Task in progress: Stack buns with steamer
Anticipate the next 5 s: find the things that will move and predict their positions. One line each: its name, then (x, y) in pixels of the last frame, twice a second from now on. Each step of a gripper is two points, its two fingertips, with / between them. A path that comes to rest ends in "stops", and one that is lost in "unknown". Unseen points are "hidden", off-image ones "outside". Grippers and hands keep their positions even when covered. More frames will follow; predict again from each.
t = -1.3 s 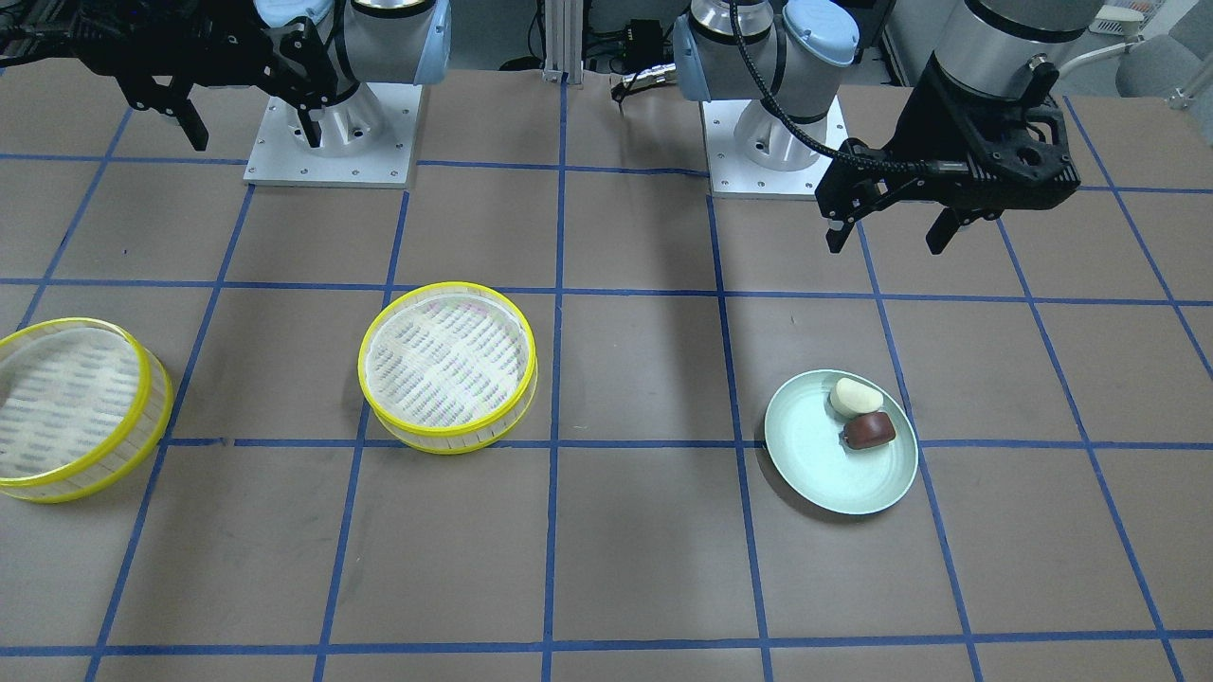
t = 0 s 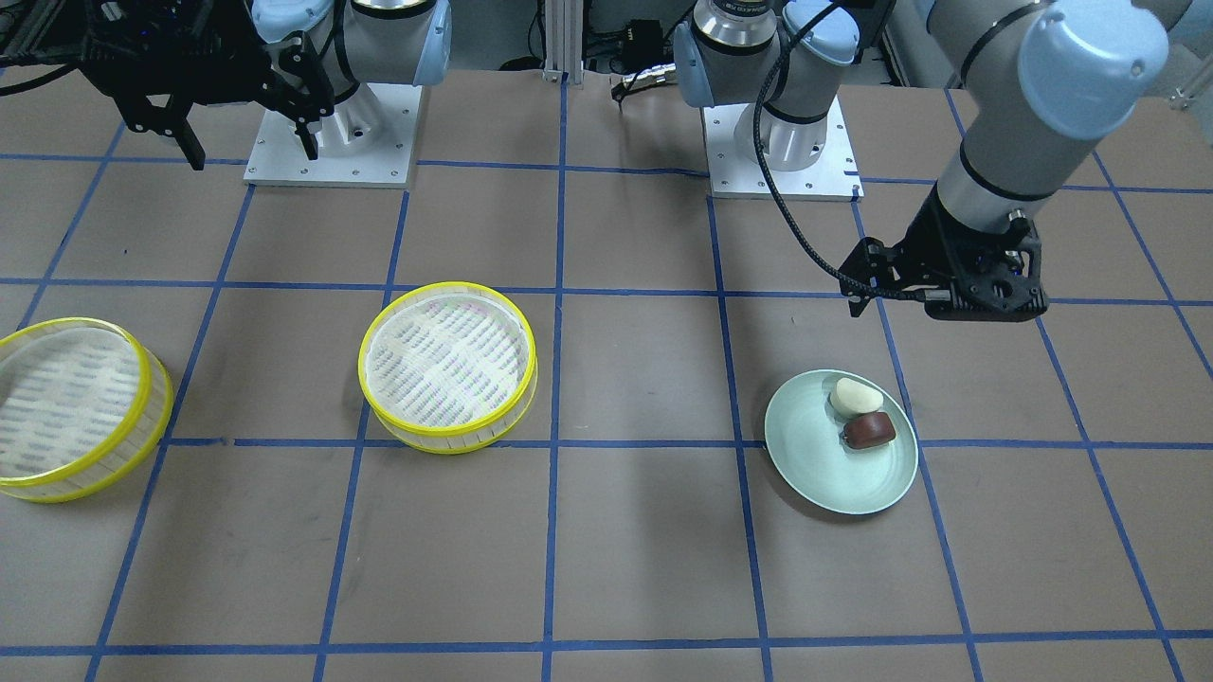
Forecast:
white bun: (855, 396) (855, 396) (855, 396) (855, 396) (853, 397) (851, 397) (813, 392) (708, 375) (606, 359) (525, 343) (488, 335)
yellow-rimmed steamer tray: (68, 409) (68, 409) (68, 409) (68, 409) (68, 406) (68, 402) (73, 386) (86, 345) (100, 307) (117, 305) (187, 292)
robot's left gripper: (936, 311)/(854, 310) (913, 356)/(843, 354) (904, 387)/(841, 383) (893, 400)/(836, 397) (879, 400)/(831, 398) (863, 399)/(838, 397) (854, 398)/(845, 398) (786, 387)/(777, 388) (622, 362)/(614, 362) (531, 351)/(524, 351) (494, 334)/(487, 334)
robot's right gripper: (309, 156)/(205, 166) (219, 167)/(110, 177) (110, 191)/(4, 211) (22, 272)/outside outside outside outside outside outside (18, 341)/(10, 343) (85, 325)/(77, 327)

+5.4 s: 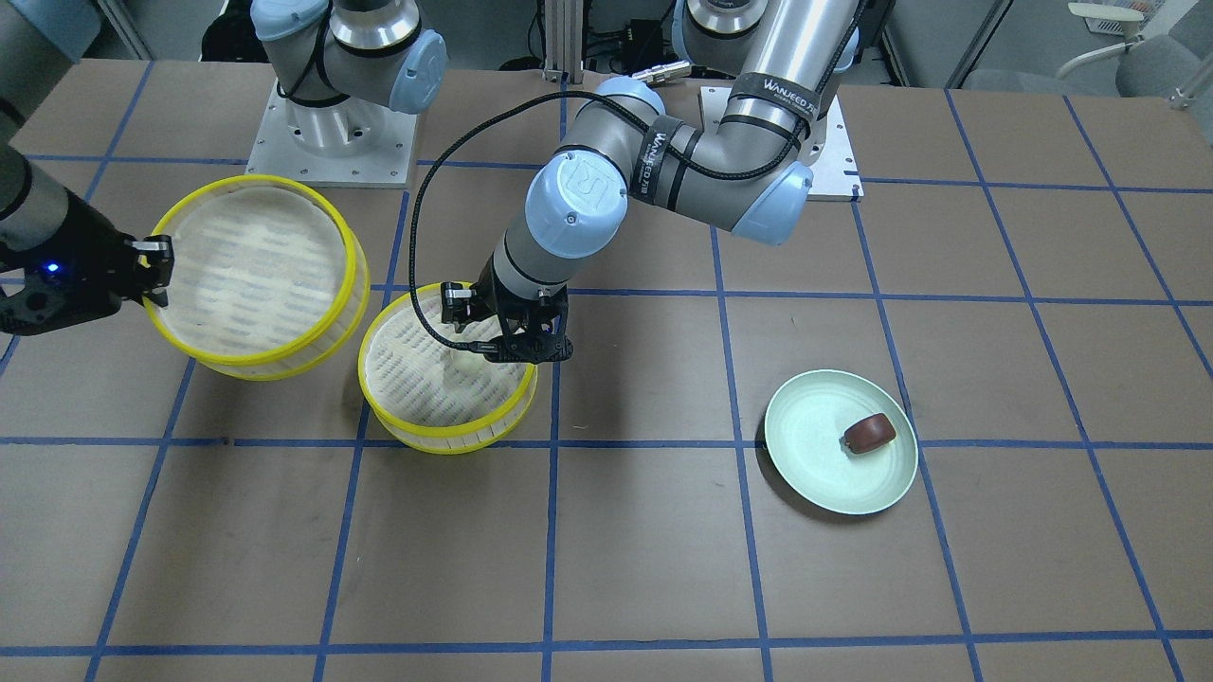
brown bun: (868, 432) (868, 432) (868, 432) (868, 432) hidden hidden hidden (863, 438) (862, 439) (840, 436) (752, 420)
yellow-rimmed steamer tray: (258, 277) (322, 294) (386, 311) (450, 328) (452, 335) (446, 340) stops
robot's left gripper: (507, 327)/(462, 327) (606, 364)/(532, 369) (787, 411)/(708, 418) (896, 439)/(818, 439) (889, 447)/(821, 450) (910, 442)/(845, 446) (896, 433)/(834, 438) (886, 421)/(826, 428) (869, 425)/(838, 428) (861, 429)/(849, 430) (788, 427)/(780, 428)
robot's right gripper: (165, 301)/(158, 303) (277, 295)/(270, 297) (356, 325)/(349, 328) (383, 357)/(377, 360) (369, 366)/(363, 369) (365, 373)/(358, 376) (363, 382)/(356, 385) (365, 366)/(313, 383) (301, 225)/(197, 245) (276, 148)/(168, 149) (302, 139)/(199, 132)

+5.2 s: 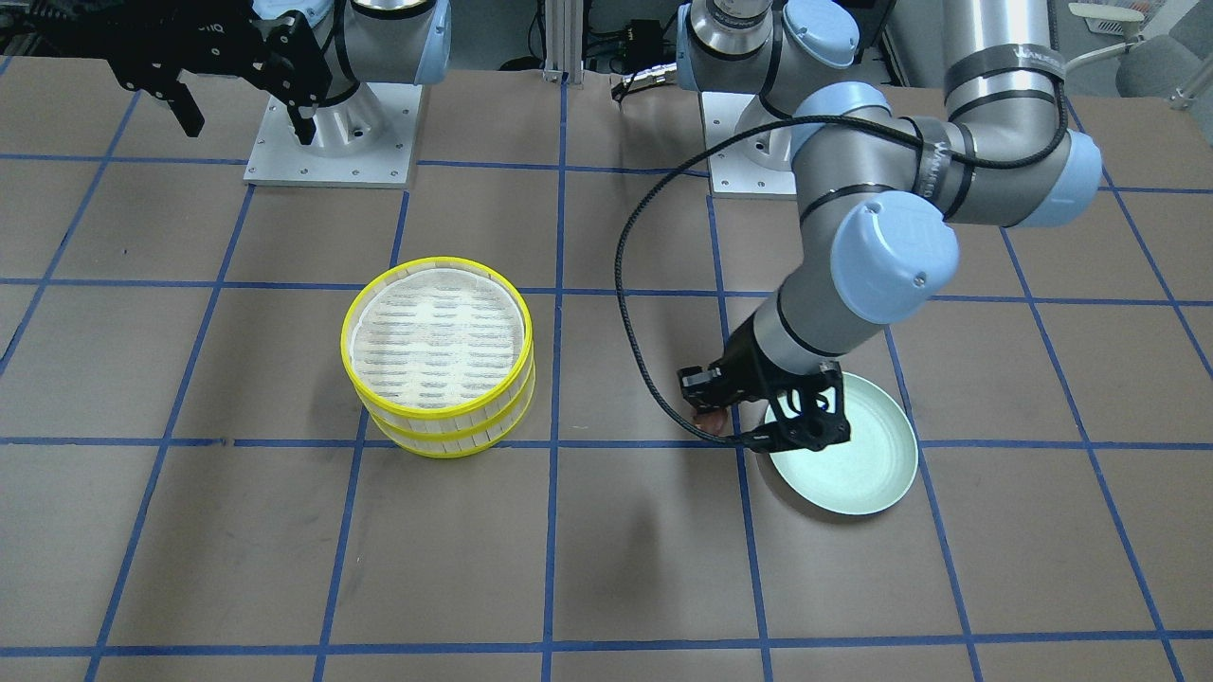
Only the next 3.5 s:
brown bun: (711, 413) (632, 382) (553, 350) (483, 323) (460, 318) stops
robot's left gripper: (706, 406)/(698, 407) (530, 331)/(522, 332) (479, 298)/(471, 298) (501, 305)/(474, 306) (574, 317)/(502, 326) (744, 353)/(662, 361) (889, 328)/(802, 338) (914, 284)/(823, 294)

